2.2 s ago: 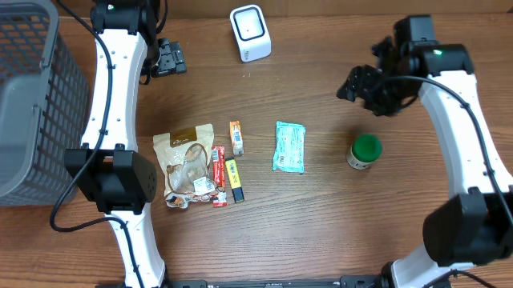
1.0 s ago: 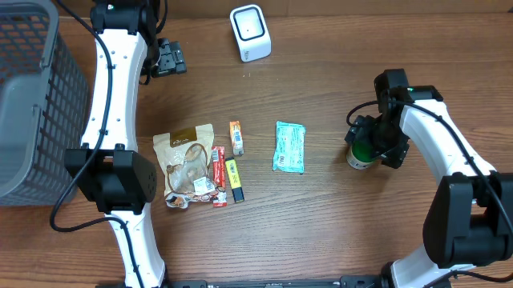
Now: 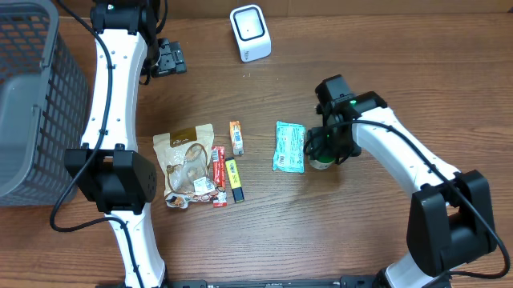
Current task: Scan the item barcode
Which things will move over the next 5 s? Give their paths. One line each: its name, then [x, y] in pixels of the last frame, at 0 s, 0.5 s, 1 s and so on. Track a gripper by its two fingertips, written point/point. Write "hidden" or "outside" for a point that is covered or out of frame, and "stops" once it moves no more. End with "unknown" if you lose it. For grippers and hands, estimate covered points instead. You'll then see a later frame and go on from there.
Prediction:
white jar with green lid: [323, 152] [325, 151] [325, 150] [325, 150] [325, 149] [325, 149] [325, 149] [327, 149] [330, 137] hidden hidden
robot's right gripper: [313, 154]/[338, 151] [314, 149]/[342, 151] [317, 148]/[341, 150] [315, 145]/[347, 145] [313, 138]/[347, 140] [311, 145]/[344, 147] [312, 145]/[344, 148] [317, 147]/[345, 149] [321, 141]/[346, 141] [322, 73]/[351, 73] [315, 51]/[344, 51]

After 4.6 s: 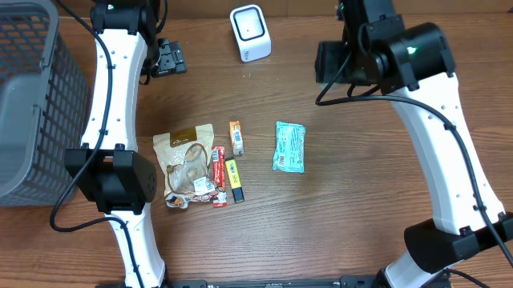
robot's right gripper: [321, 64]/[350, 64] [313, 47]/[342, 47] [285, 20]/[310, 21] [264, 5]/[285, 5] outside [243, 7]/[262, 7] [244, 4]/[264, 4] [245, 6]/[264, 7] outside [292, 1]/[317, 5] [358, 78]/[383, 86]

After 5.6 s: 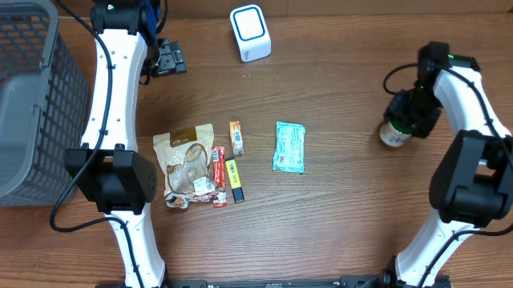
teal wipes packet: [289, 147] [289, 147] [289, 147] [289, 147] [289, 147] [289, 147] [289, 148] [289, 148] [313, 153] [342, 159] [343, 160]
robot's right gripper: [390, 123]/[410, 135] [391, 121]/[423, 140] [396, 112]/[427, 131] [383, 102]/[413, 122] [288, 102]/[320, 108] [249, 135]/[249, 135] [262, 140]/[262, 140] [273, 141]/[275, 141] [274, 143]/[278, 143] [336, 145]/[343, 145] [326, 129]/[334, 131]

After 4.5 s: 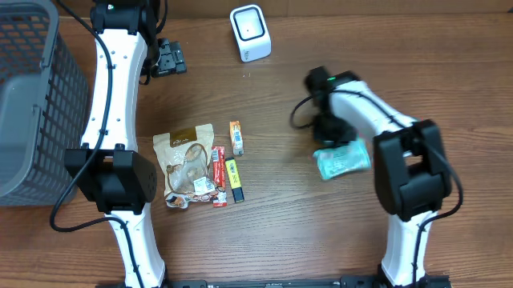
teal wipes packet: [342, 159] [343, 160] [344, 161] [359, 166] [370, 169] [380, 173] [387, 175] stops
small orange packet: [236, 138] [236, 138] [236, 138] [236, 138] [236, 138] [236, 138] [236, 138] [236, 138] [236, 138] [226, 140] [224, 140]
robot's right gripper: [336, 145]/[343, 145] [326, 129]/[334, 131] [310, 146]/[318, 147] [325, 157]/[336, 158] [334, 157]/[346, 157] [346, 159]/[361, 159] [349, 155]/[366, 156] [301, 134]/[318, 138] [244, 143]/[261, 143] [241, 135]/[258, 135] [234, 121]/[246, 121]

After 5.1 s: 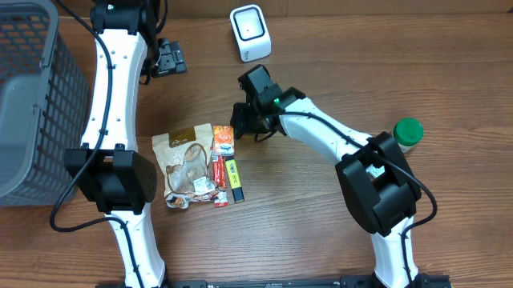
small orange packet: [224, 140] [244, 141] [265, 141] [286, 142] [287, 141] [288, 141] [287, 143] [279, 149] [275, 154] [274, 158] [272, 163]
robot's right gripper: [233, 125]/[244, 125] [222, 147]/[229, 147] [253, 133]/[253, 133] [284, 142]/[298, 141] [288, 141]/[306, 141] [292, 144]/[293, 144] [294, 145]/[294, 145] [287, 153]/[287, 153] [279, 166]/[279, 166] stops

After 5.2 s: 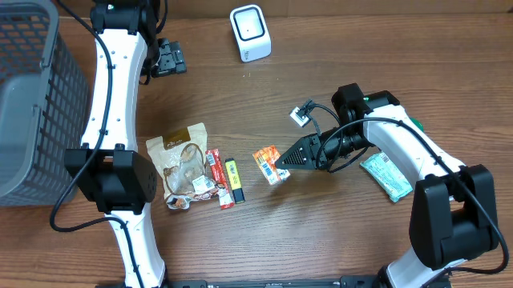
small orange packet: [271, 165] [270, 162] [262, 124] [261, 67] hidden hidden [256, 7] [257, 8] [257, 8] [265, 19] [304, 72]
robot's right gripper: [278, 165]/[278, 165] [277, 162]/[277, 162] [270, 123]/[270, 123] [271, 65]/[271, 65] outside outside [263, 15]/[263, 15] [261, 17]/[261, 17] [264, 22]/[264, 22] [278, 19]/[278, 19] [343, 101]/[345, 101]

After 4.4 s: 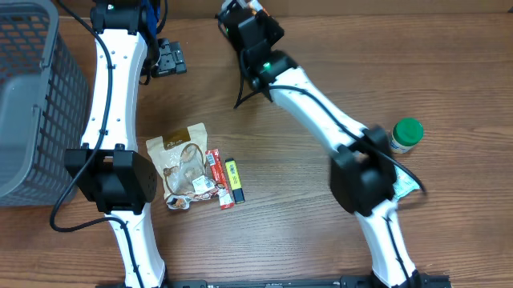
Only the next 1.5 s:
small orange packet: [257, 9] [296, 61] [335, 114] [374, 166]
robot's right gripper: [267, 20]/[267, 20] [329, 86]/[332, 85] [369, 142]/[379, 142] [341, 124]/[360, 127]

